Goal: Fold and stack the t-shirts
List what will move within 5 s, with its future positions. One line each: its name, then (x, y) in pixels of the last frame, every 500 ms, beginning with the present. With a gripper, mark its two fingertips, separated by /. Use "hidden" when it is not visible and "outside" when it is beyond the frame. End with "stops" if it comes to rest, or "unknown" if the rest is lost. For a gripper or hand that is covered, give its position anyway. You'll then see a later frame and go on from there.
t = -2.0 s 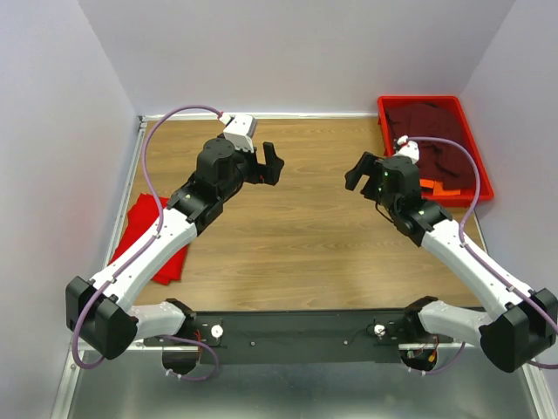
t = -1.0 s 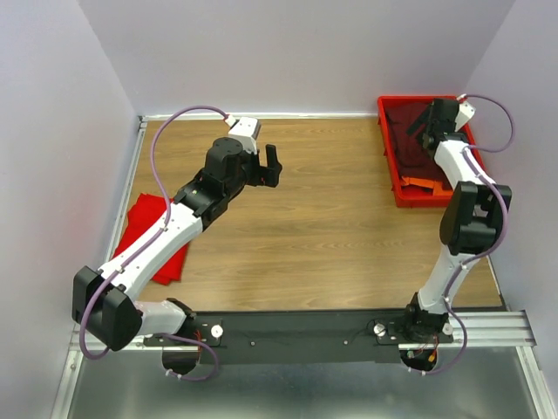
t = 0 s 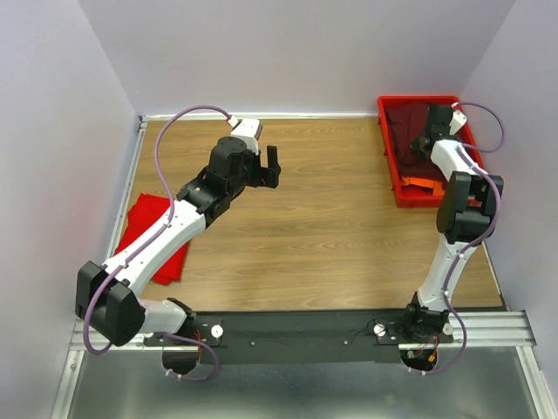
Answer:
maroon t-shirt: (429, 144) (429, 142) (404, 149) (368, 165) (331, 180) (321, 184) (321, 184) (321, 184) (321, 184) (320, 184) (310, 182)
robot's left gripper: (252, 163)/(279, 168) (249, 165)/(276, 169) (251, 167)/(277, 170) (251, 167)/(277, 170) (251, 167)/(276, 170) (244, 213)/(263, 209) (249, 231)/(262, 228) (252, 239)/(260, 237) (256, 241)/(256, 241) (257, 238)/(257, 238) (235, 201)/(235, 201)
robot's right gripper: (419, 150)/(419, 150) (433, 120)/(433, 120) (439, 42)/(439, 42) (354, 8)/(354, 8) (384, 120)/(384, 120) (355, 174)/(368, 180) (304, 195)/(319, 197) (295, 194)/(307, 194) (292, 199)/(304, 199) (299, 199)/(299, 199) (318, 171)/(318, 171)

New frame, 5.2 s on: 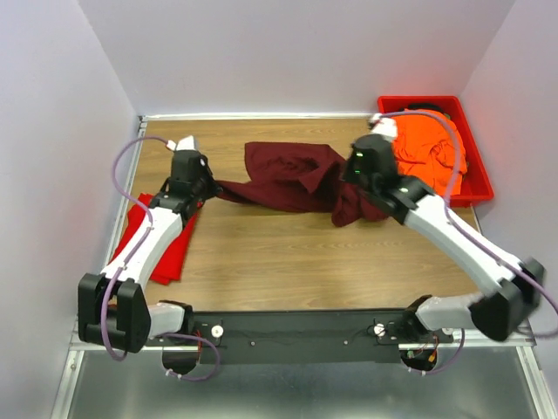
maroon t-shirt: (307, 182) (286, 185) (255, 183) (239, 172) (239, 172) (239, 172) (240, 171) (269, 156) (283, 146) (284, 163) (283, 104)
robot's left gripper: (218, 184)/(218, 184) (183, 154)/(183, 154) (195, 74)/(195, 74) (212, 127)/(212, 127) (214, 141)/(214, 141) (214, 141)/(214, 141) (213, 139)/(213, 139) (200, 118)/(200, 118) (163, 110)/(163, 110) (175, 108)/(175, 108) (190, 41)/(190, 41)
robot's right gripper: (345, 163)/(345, 163) (408, 139)/(408, 139) (373, 60)/(373, 60) (338, 113)/(338, 113) (295, 169)/(305, 171) (288, 176)/(299, 179) (290, 181)/(290, 181) (323, 118)/(323, 118) (397, 76)/(397, 76) (376, 63)/(376, 63) (367, 30)/(367, 30)

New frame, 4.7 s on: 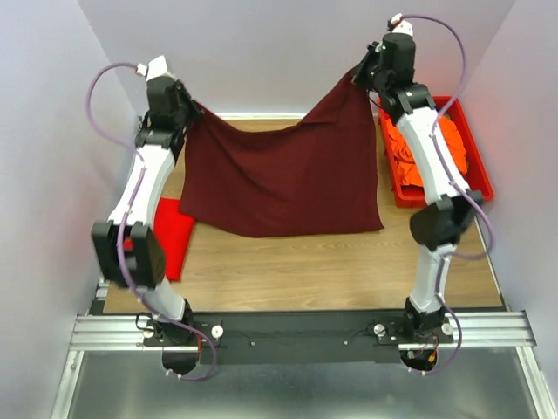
maroon t-shirt: (289, 173) (279, 58) (295, 131) (298, 166) (295, 167) (284, 170) (286, 172) (288, 174) stops
folded red t-shirt: (157, 237) (157, 237) (157, 237) (157, 237) (157, 237) (149, 243) (147, 245) (145, 247) stops
robot's left gripper: (194, 101)/(194, 101) (165, 7)/(165, 7) (201, 150)/(201, 150) (207, 200)/(207, 200) (202, 211)/(202, 211) (185, 214)/(185, 214) (185, 219)/(185, 219) (187, 217)/(187, 217) (189, 204)/(189, 204) (189, 208)/(189, 208) (194, 197)/(194, 197)
robot's right gripper: (354, 68)/(354, 68) outside (370, 154)/(370, 154) (365, 222)/(365, 222) (363, 224)/(363, 224) (361, 227)/(361, 227) (376, 223)/(376, 223) (388, 229)/(388, 229) (381, 220)/(381, 220) (368, 250)/(368, 250) (373, 177)/(373, 177)

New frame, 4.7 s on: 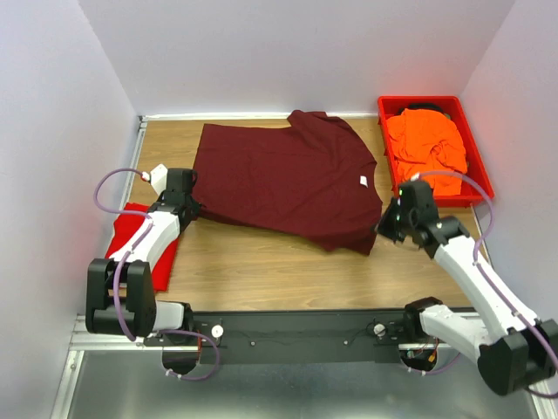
robot's left gripper: (189, 208)/(189, 208) (194, 190)/(194, 190) (195, 180)/(195, 180) (197, 177)/(197, 177) (194, 193)/(194, 193) (188, 198)/(188, 198) (187, 188)/(187, 188) (192, 184)/(192, 184) (175, 184)/(191, 176) (191, 218)/(202, 209) (193, 213)/(202, 205)
robot's right gripper: (372, 228)/(372, 228) (367, 171)/(367, 171) (366, 160)/(366, 160) (368, 160)/(368, 160) (373, 173)/(373, 173) (385, 177)/(385, 177) (378, 190)/(378, 190) (372, 178)/(372, 178) (355, 165)/(375, 173) (362, 197)/(379, 206) (360, 207)/(377, 216)

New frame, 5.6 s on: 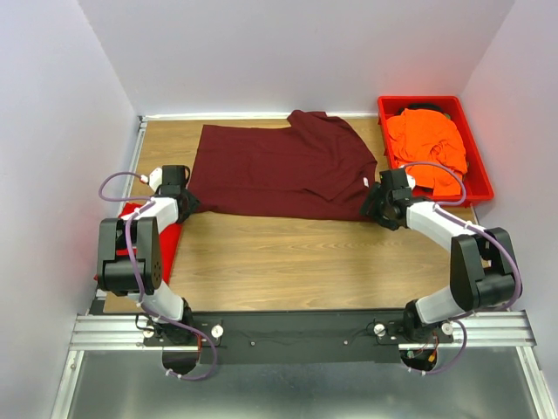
maroon t-shirt: (289, 171) (290, 172) (290, 173) (292, 181) stops
robot's left gripper: (187, 212)/(193, 206) (189, 209)/(189, 209) (186, 205)/(186, 205) (184, 216)/(185, 215) (177, 196)/(187, 188) (252, 182)/(263, 179) (257, 179)/(268, 178) (256, 177)/(266, 176) (252, 176)/(262, 176) (251, 178)/(261, 177) (246, 177)/(257, 176)
robot's right gripper: (362, 212)/(379, 221) (368, 214)/(378, 220) (381, 215)/(381, 215) (385, 231)/(385, 231) (381, 202)/(391, 208) (370, 189)/(378, 194) (367, 185)/(372, 188) (368, 181)/(368, 181) (361, 169)/(361, 169) (356, 165)/(356, 165) (350, 171)/(359, 176)

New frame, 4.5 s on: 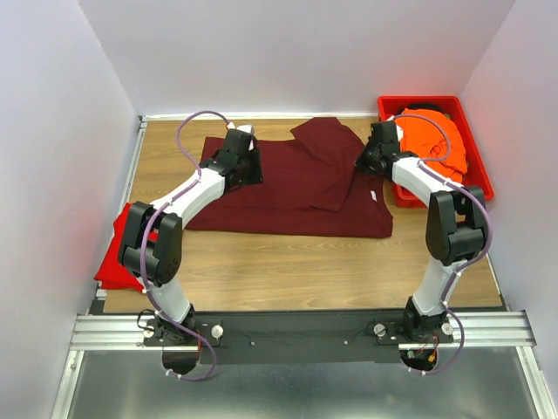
maroon t-shirt: (292, 184) (292, 184) (292, 184) (292, 184) (292, 184) (292, 184) (292, 184) (292, 184) (293, 185) (298, 190) (301, 194)
robot's left gripper: (251, 178)/(261, 177) (246, 177)/(256, 176) (232, 174)/(242, 172) (231, 175)/(241, 173) (230, 175)/(240, 174) (228, 175)/(238, 173) (227, 177)/(237, 175) (220, 199)/(230, 195) (220, 214)/(229, 210) (223, 223)/(231, 217) (205, 212)/(212, 207)
robot's right gripper: (356, 165)/(356, 165) (350, 171)/(359, 176) (336, 205)/(343, 208) (337, 205)/(337, 205) (330, 189)/(330, 189) (322, 174)/(322, 174) (311, 169)/(330, 175) (332, 199)/(352, 207) (340, 215)/(360, 224) (356, 216)/(375, 227) (358, 219)/(377, 229)

